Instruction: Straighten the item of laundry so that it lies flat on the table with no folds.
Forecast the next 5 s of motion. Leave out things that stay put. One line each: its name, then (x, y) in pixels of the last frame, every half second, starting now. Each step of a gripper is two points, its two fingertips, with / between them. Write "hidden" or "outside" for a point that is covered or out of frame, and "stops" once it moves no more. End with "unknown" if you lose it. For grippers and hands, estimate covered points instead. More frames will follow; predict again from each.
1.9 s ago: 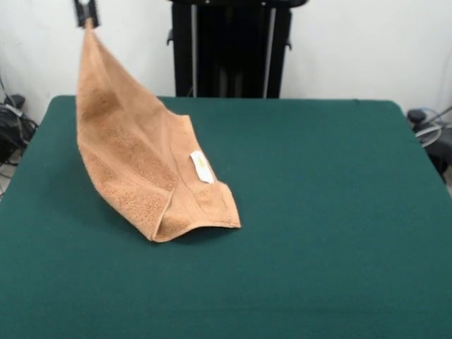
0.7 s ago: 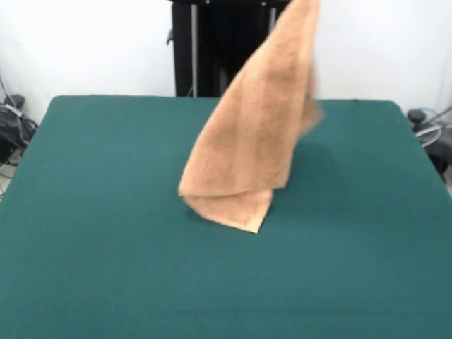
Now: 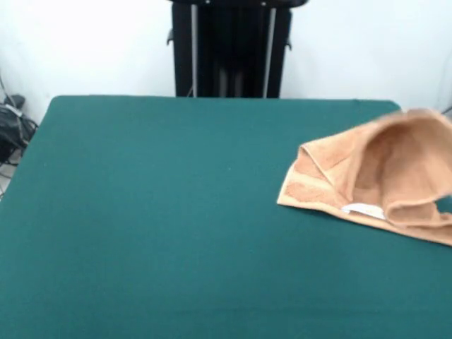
orange towel: (382, 174) (382, 183) stops
black two-finger gripper: outside outside outside (276, 28)/(286, 30) (268, 41)/(280, 42) (286, 45)/(297, 45) (297, 55)/(308, 54) (304, 80)/(315, 78) (303, 90)/(313, 87) (303, 98)/(314, 94) (309, 105)/(319, 102)

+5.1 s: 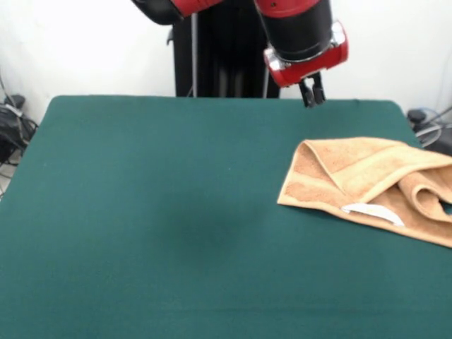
black two-finger gripper: (310, 107)/(320, 103) (316, 110)/(326, 105) (307, 130)/(316, 123) (308, 152)/(317, 144) (302, 170)/(310, 162) (297, 177)/(304, 170) (297, 182)/(304, 175) (299, 192)/(307, 185) (301, 195)/(309, 188) (295, 206)/(315, 181) (296, 211)/(318, 183)

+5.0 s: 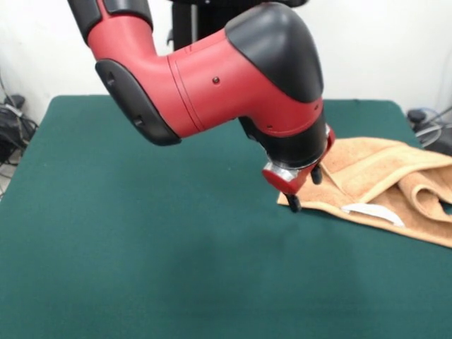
black two-finger gripper: (296, 211)/(318, 183) (302, 212)/(323, 184) (306, 200)/(326, 173) (305, 199)/(325, 172) (303, 200)/(323, 173) (302, 202)/(322, 174) (302, 204)/(322, 176) (306, 213)/(327, 186) (312, 222)/(333, 195) (319, 223)/(338, 196) (319, 223)/(338, 196)

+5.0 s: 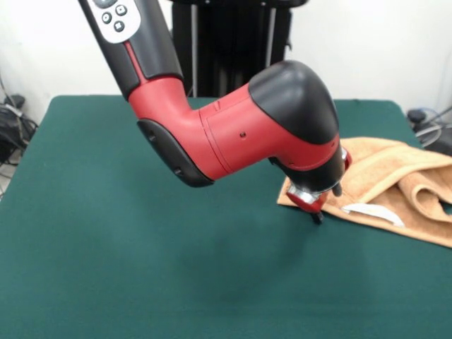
orange towel: (381, 184) (381, 184) (381, 184) (381, 184) (381, 184) (381, 184) (381, 184) (381, 184) (381, 184) (376, 184) (357, 187)
black two-finger gripper: (319, 223)/(338, 196) (319, 223)/(338, 196) (319, 223)/(338, 196) (316, 222)/(335, 195) (316, 222)/(335, 195) (317, 221)/(335, 196) (320, 215)/(331, 201) (320, 213)/(327, 204) (319, 210)/(326, 202) (307, 196)/(314, 188) (275, 174)/(282, 166)

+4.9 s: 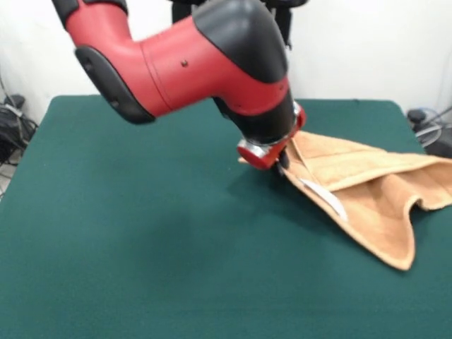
orange towel: (359, 186) (347, 193) (321, 184) (216, 150) (170, 148) (137, 116) (105, 120) (139, 146) (144, 141) (126, 119) (141, 129)
black two-finger gripper: (279, 176)/(286, 167) (260, 168)/(268, 158) (237, 131)/(246, 124) (183, 77)/(195, 73) outside outside outside outside outside outside outside

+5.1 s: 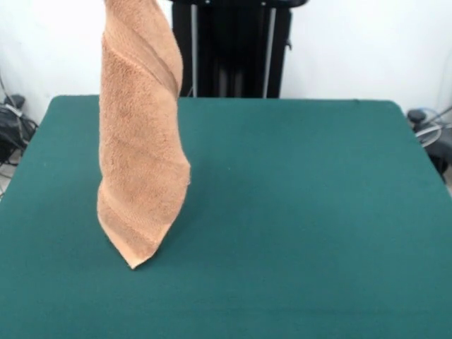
orange towel: (142, 130) (141, 110) (199, 43) (221, 28) (231, 45) (224, 49) (235, 48) (258, 36) (292, 20) (326, 14) (326, 19)

